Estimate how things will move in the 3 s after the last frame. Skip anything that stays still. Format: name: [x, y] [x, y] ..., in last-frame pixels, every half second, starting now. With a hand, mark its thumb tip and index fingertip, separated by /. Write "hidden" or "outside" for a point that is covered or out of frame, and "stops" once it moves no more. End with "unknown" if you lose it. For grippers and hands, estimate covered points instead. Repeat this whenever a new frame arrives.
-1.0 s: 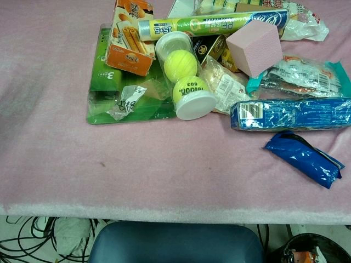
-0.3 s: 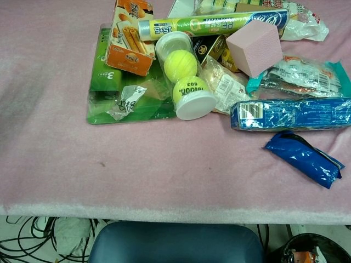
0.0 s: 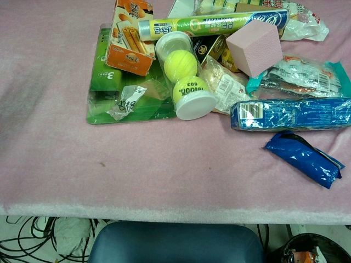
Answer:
long blue cookie box: [293, 114] [293, 114] [293, 114] [292, 113] [303, 98] [331, 54] [347, 18]
pink foam block: [254, 48] [254, 48] [254, 48] [251, 51] [245, 55] stops
five-fingered robot hand: outside outside [282, 136]/[282, 64] [275, 134]/[259, 83] [277, 114]/[272, 82] [293, 96]/[289, 59] outside

